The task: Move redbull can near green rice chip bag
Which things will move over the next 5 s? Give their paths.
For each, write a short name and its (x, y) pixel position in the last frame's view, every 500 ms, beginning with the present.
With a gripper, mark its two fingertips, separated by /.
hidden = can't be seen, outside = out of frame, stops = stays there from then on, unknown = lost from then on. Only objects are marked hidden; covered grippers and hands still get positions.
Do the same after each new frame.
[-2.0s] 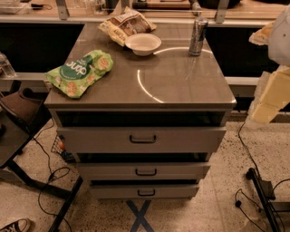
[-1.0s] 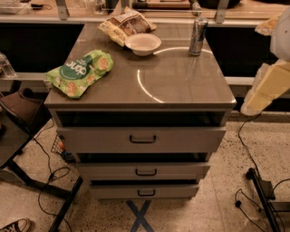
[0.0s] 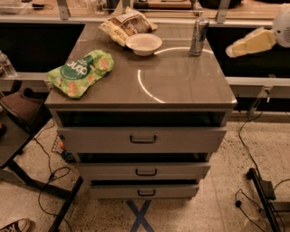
silver Red Bull can: (198, 37) (198, 37) (198, 37) (198, 37) (198, 37) (198, 37) (198, 37) (198, 37) (198, 37) (196, 37) (192, 37)
robot gripper: (229, 52)/(283, 8) (221, 44)/(276, 10) (217, 44)/(271, 11) (205, 43)/(255, 16) (192, 43)/(239, 21) (189, 42)/(233, 25) (188, 41)/(232, 29) (183, 37)/(225, 27) (178, 34)/(218, 26) (178, 33)/(209, 25) (184, 31)/(195, 26)

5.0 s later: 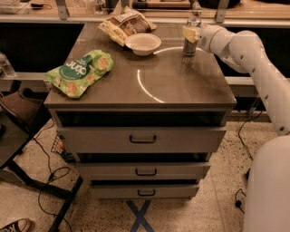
silver Red Bull can: (192, 37) (191, 37) (191, 34) (191, 30) (193, 26) (192, 30) (188, 39) (175, 46) (157, 54) (142, 62) (129, 68)
robot gripper: (184, 31)/(195, 26) (184, 31)/(195, 26) (183, 28)/(195, 23) (183, 23)/(196, 18) (185, 20)/(198, 15) (184, 24)/(198, 18) (179, 32)/(193, 26) (166, 40)/(180, 33) (148, 50)/(161, 42) (132, 57)/(145, 48) (119, 63)/(131, 53)

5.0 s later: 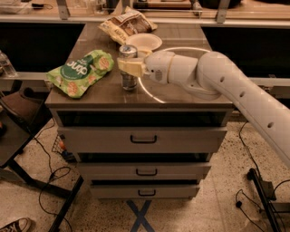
robot gripper: (119, 63)/(131, 53) (118, 63)/(130, 54) (113, 71)/(135, 50) (109, 78)/(140, 46) (109, 58)/(143, 24) (109, 37)/(146, 1) outside outside outside outside outside

